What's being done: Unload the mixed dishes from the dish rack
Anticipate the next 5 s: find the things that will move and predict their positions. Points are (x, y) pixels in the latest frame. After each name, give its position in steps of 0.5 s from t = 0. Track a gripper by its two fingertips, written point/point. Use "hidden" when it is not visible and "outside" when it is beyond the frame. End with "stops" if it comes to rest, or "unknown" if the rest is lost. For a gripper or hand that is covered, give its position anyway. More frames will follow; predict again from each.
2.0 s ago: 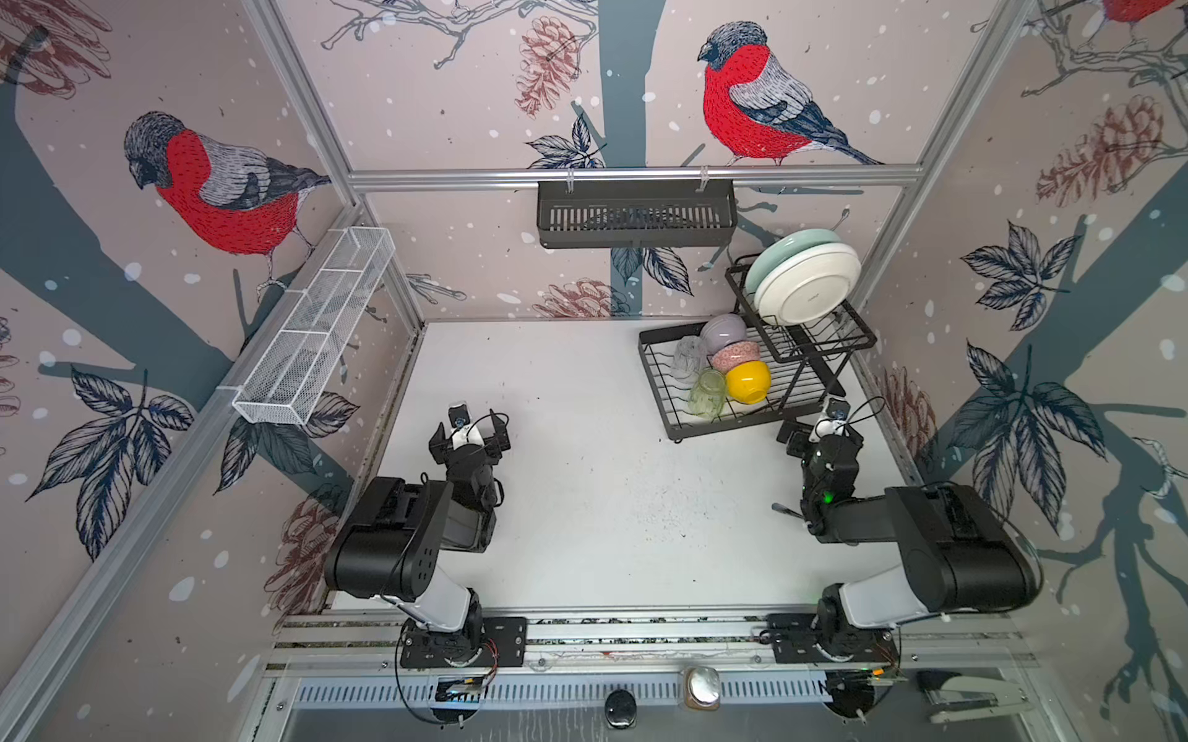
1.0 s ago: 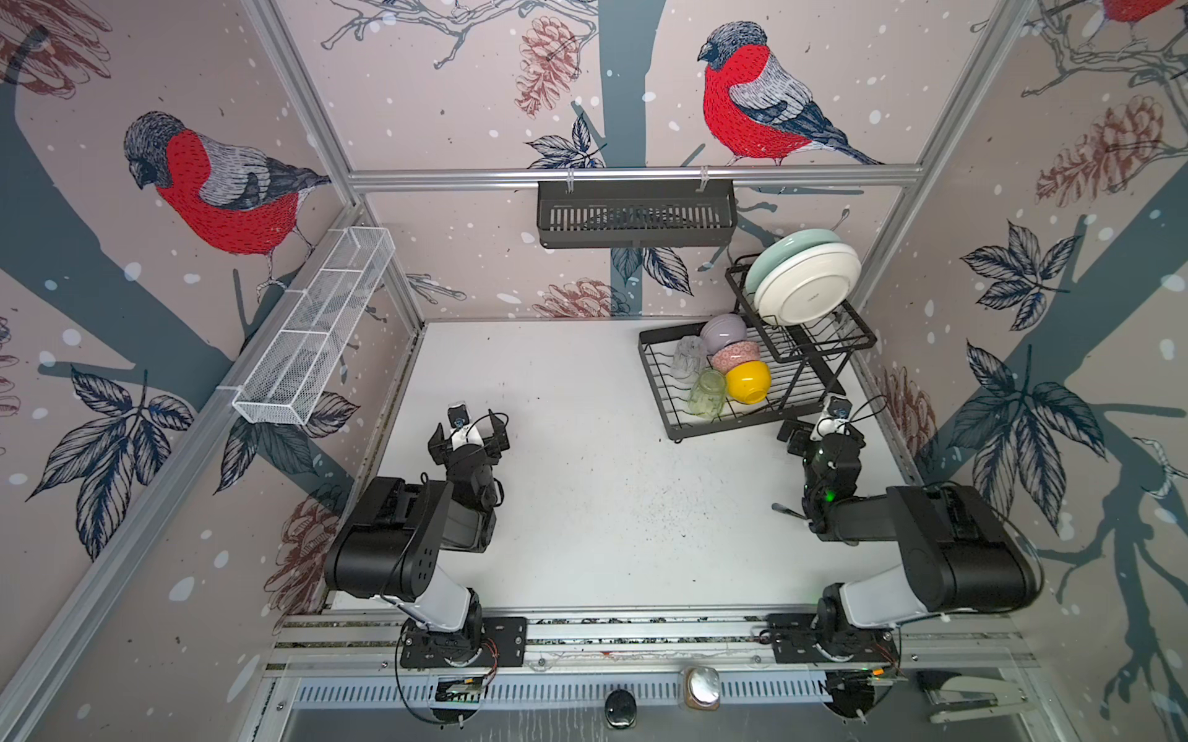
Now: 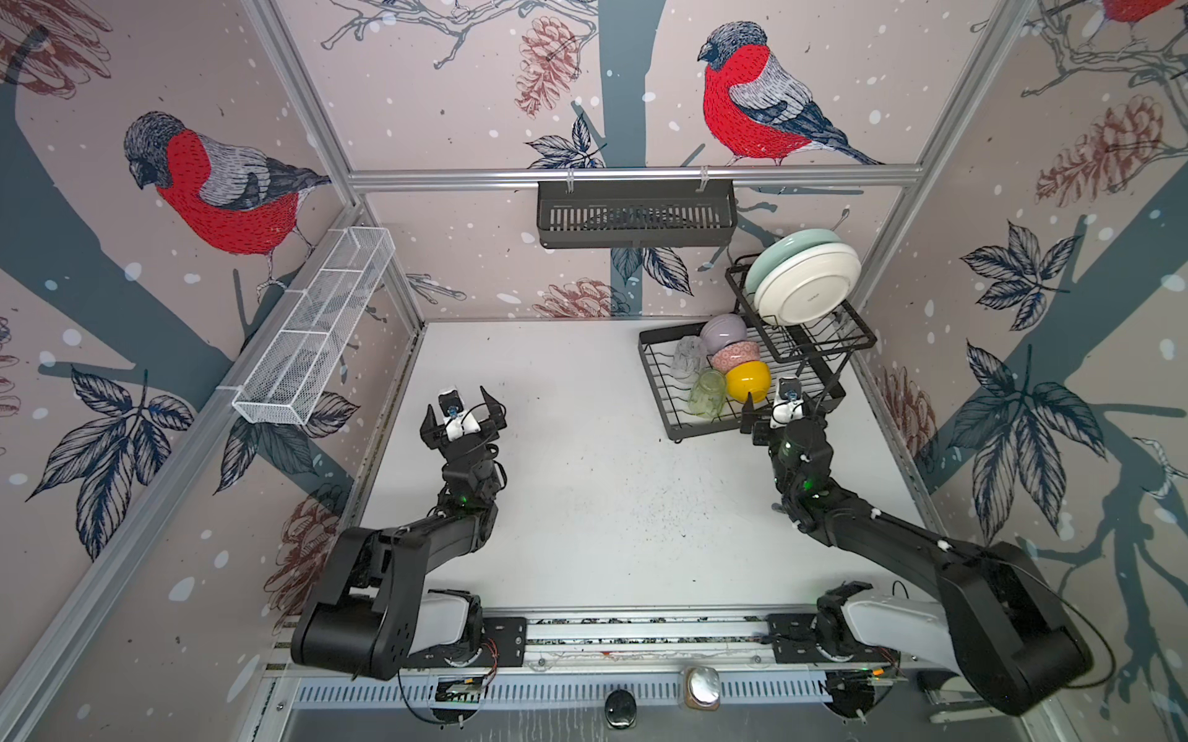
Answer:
clear glass cup: (687, 362) (687, 362) (687, 362) (687, 362) (687, 362) (681, 367) (674, 378) stops
left gripper: (429, 406)/(483, 388) (458, 417)/(514, 403) (483, 422)/(539, 411) (496, 422)/(554, 408) (498, 416)/(555, 399) (490, 417)/(548, 399) (486, 419)/(544, 401) (494, 416)/(551, 401) (499, 416)/(557, 401) (502, 415)/(559, 399) (510, 413)/(567, 398)
right gripper: (748, 395)/(806, 393) (686, 395)/(728, 387) (650, 395)/(683, 386) (643, 398)/(669, 390) (646, 406)/(661, 401) (646, 421)/(659, 416) (646, 447)/(661, 440) (650, 462)/(672, 449) (673, 455)/(695, 441) (707, 446)/(727, 433) (720, 437)/(737, 429)

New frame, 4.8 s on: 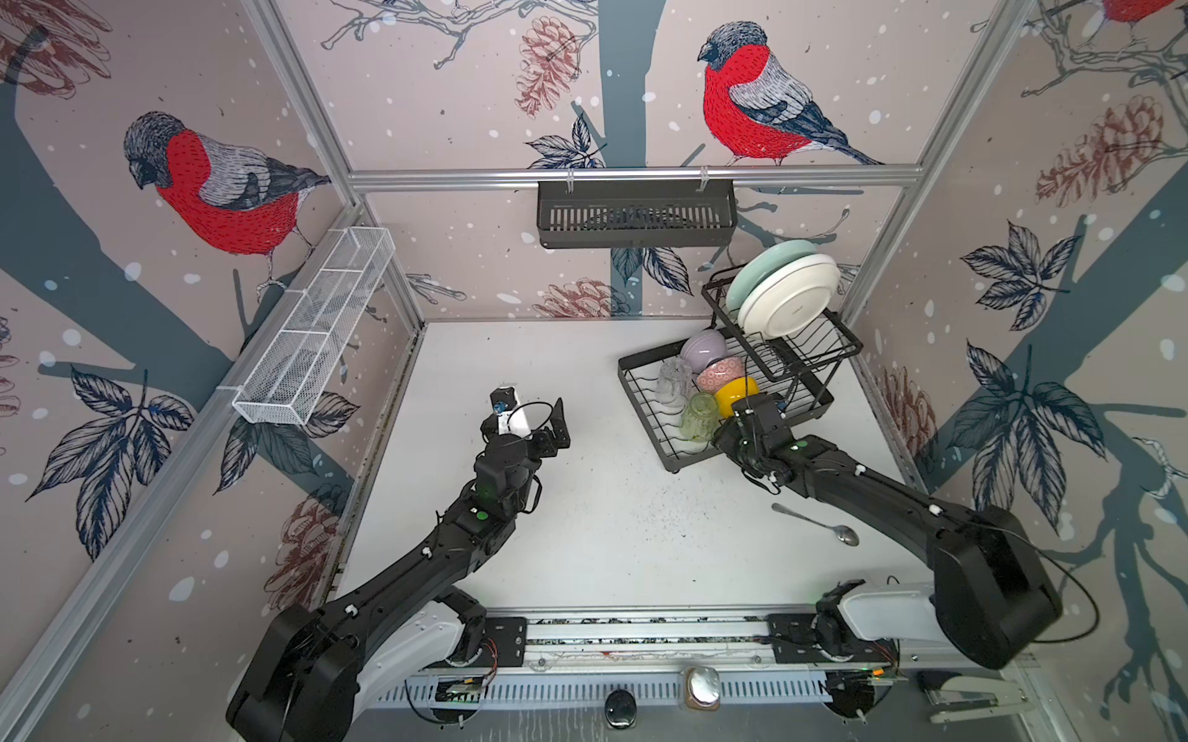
black two-tier dish rack with plates and bowls: (742, 369) (744, 368) (744, 366) (738, 365) (728, 365) (715, 369) (679, 380) (638, 391) (633, 394) (640, 396) (648, 396)
green translucent cup: (698, 416) (699, 416) (702, 415) (704, 417) (702, 419) (694, 424) (671, 437) (649, 448) (653, 453) (666, 456) (676, 455)
clear glass cup: (674, 382) (675, 382) (677, 381) (673, 384) (668, 387) (656, 394) (627, 413) (599, 435) (603, 444) (615, 451) (625, 453)
left gripper: (503, 414)/(561, 397) (524, 412)/(579, 401) (537, 411)/(591, 403) (539, 409)/(593, 401) (536, 409)/(590, 401) (532, 410)/(586, 399) (527, 412)/(580, 403) stops
right gripper: (716, 438)/(735, 429) (727, 437)/(740, 430) (732, 435)/(742, 429) (730, 434)/(740, 429) (726, 437)/(735, 430) (717, 440)/(725, 433) (697, 446)/(703, 439) (679, 451)/(682, 441) (687, 452)/(689, 443) (700, 450)/(702, 441) (707, 445)/(708, 436)

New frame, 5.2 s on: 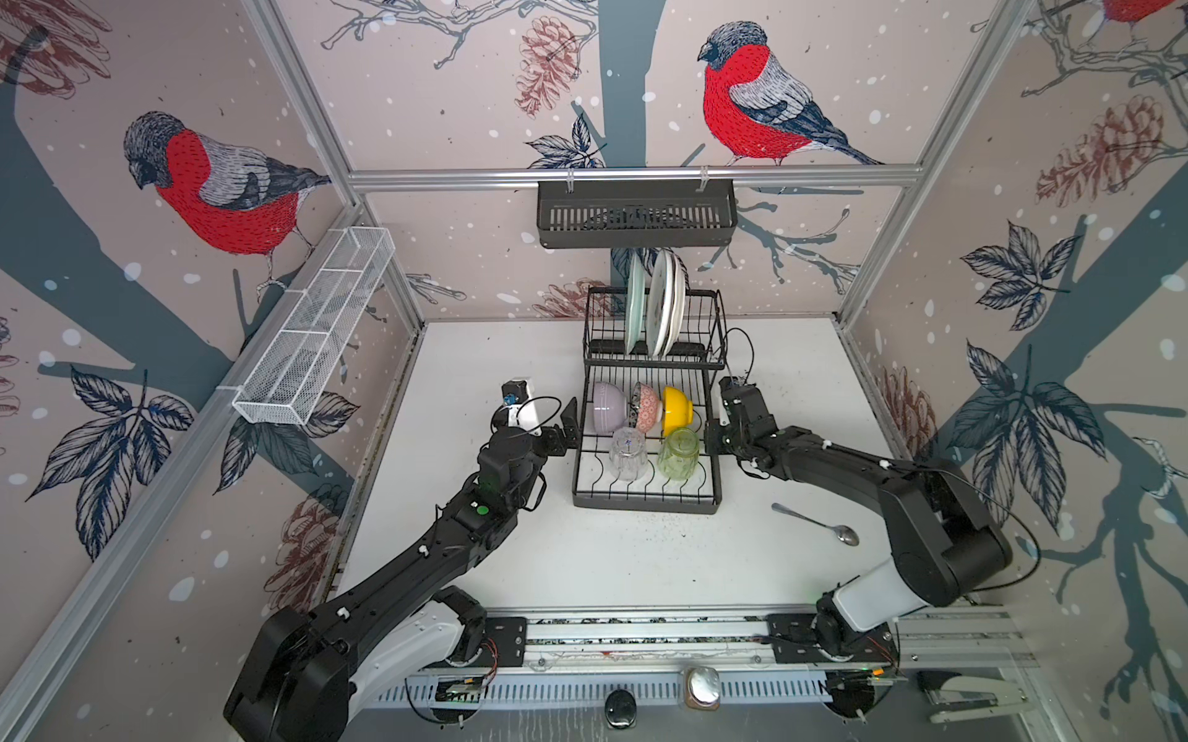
black two-tier dish rack with plates and bowls: (650, 395) (666, 395) (675, 400) stops
right gripper: (707, 443)/(709, 434) (717, 440)/(719, 431) (725, 443)/(727, 432) (729, 442)/(732, 416) (722, 442)/(734, 418) (703, 444)/(720, 427) (693, 454)/(707, 436) stops

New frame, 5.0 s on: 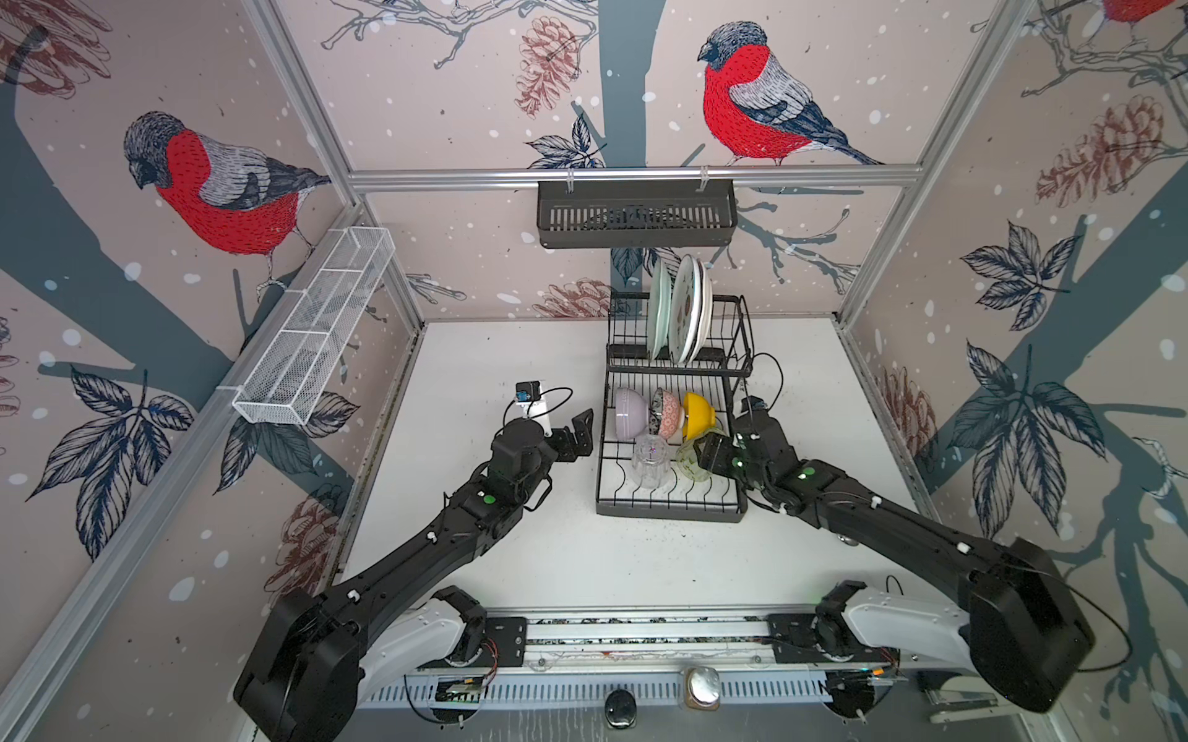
green translucent cup: (696, 458) (693, 450) (689, 441) (685, 436) (681, 432) (677, 427) (673, 423) (661, 423) (653, 425) (644, 427) hidden
left gripper: (542, 412)/(594, 408) (576, 422)/(615, 421) (610, 432)/(636, 433) (633, 432)/(653, 436) (653, 430)/(669, 436) (665, 426)/(678, 433) (666, 423)/(678, 431) (661, 425)/(672, 433) (653, 429)/(664, 436) (644, 432)/(655, 440) (608, 412)/(621, 418)
right gripper: (692, 453)/(709, 438) (694, 444)/(709, 433) (696, 436)/(709, 428) (693, 431)/(706, 424) (690, 426)/(703, 421) (688, 424)/(701, 418) (689, 421)/(704, 415) (684, 431)/(706, 429) (689, 432)/(710, 430) (694, 434)/(715, 430) (708, 439)/(726, 433)

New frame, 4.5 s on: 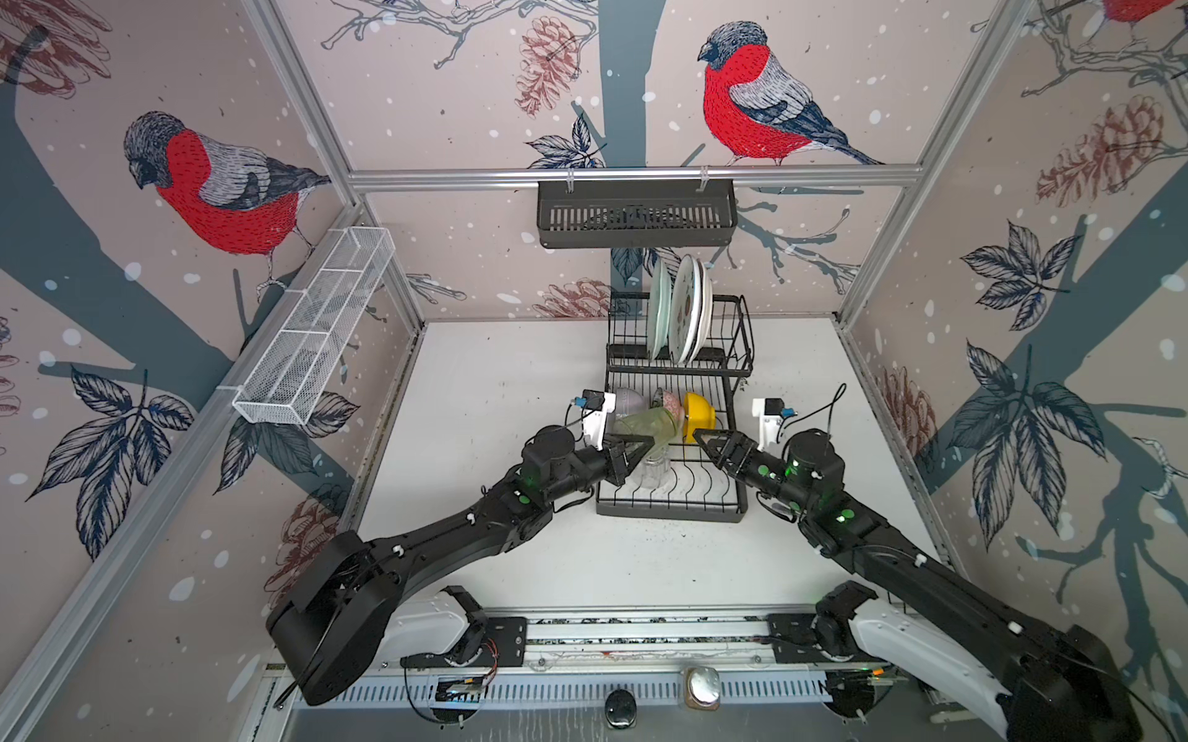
green translucent cup: (644, 427) hidden hidden hidden (496, 371) (475, 378) (472, 375) (472, 375) (472, 375) hidden (472, 375)
left gripper: (644, 432)/(655, 440) (608, 412)/(621, 418) (573, 392)/(588, 397) (544, 374)/(561, 377) (498, 367)/(520, 371) (475, 373)/(498, 377) (472, 371)/(501, 375) (473, 351)/(509, 353) (479, 352)/(518, 355) (489, 376)/(525, 381) (509, 412)/(535, 417)
right gripper: (694, 434)/(715, 430) (708, 439)/(726, 433) (721, 443)/(737, 436) (730, 447)/(745, 438) (735, 443)/(750, 436) (735, 443)/(752, 438) (737, 443)/(754, 438) (736, 443)/(752, 438) (728, 446)/(745, 440) (699, 458)/(718, 451) (654, 464)/(674, 456)

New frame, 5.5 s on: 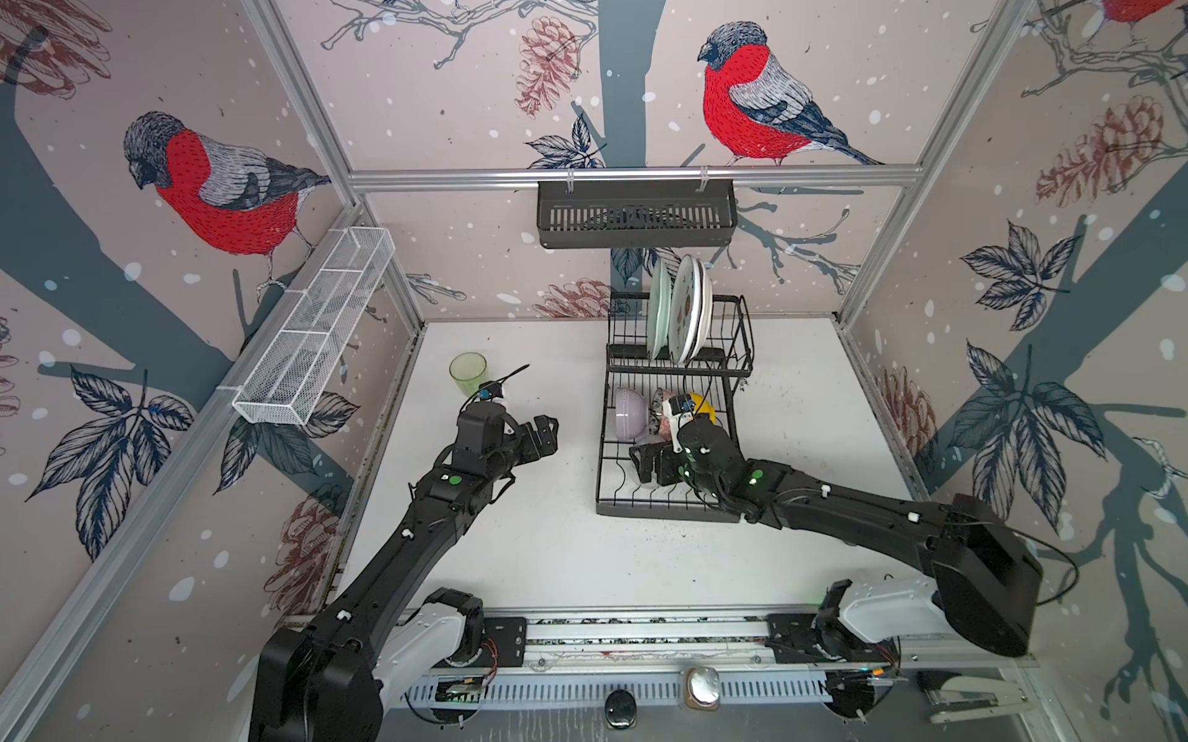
clear glass cup: (650, 460) (650, 460) (650, 460) (648, 462) (648, 468) (656, 470) (668, 468) (674, 460) (674, 451) (672, 443) (675, 437)
left gripper: (531, 421)/(555, 427) (535, 419)/(559, 425) (538, 419)/(564, 425) (540, 423)/(566, 429) (547, 424)/(573, 429) (558, 426)/(584, 430) (574, 431)/(600, 435) (592, 435)/(616, 439) (609, 436)/(632, 441) (629, 431)/(650, 437) (642, 429)/(662, 433)
right gripper: (629, 456)/(653, 445) (629, 458)/(653, 445) (633, 458)/(655, 445) (633, 456)/(653, 445) (637, 458)/(655, 447) (648, 458)/(665, 447) (663, 452)/(680, 442) (673, 443)/(690, 435) (678, 432)/(695, 426) (678, 426)/(695, 420) (679, 422)/(696, 416)

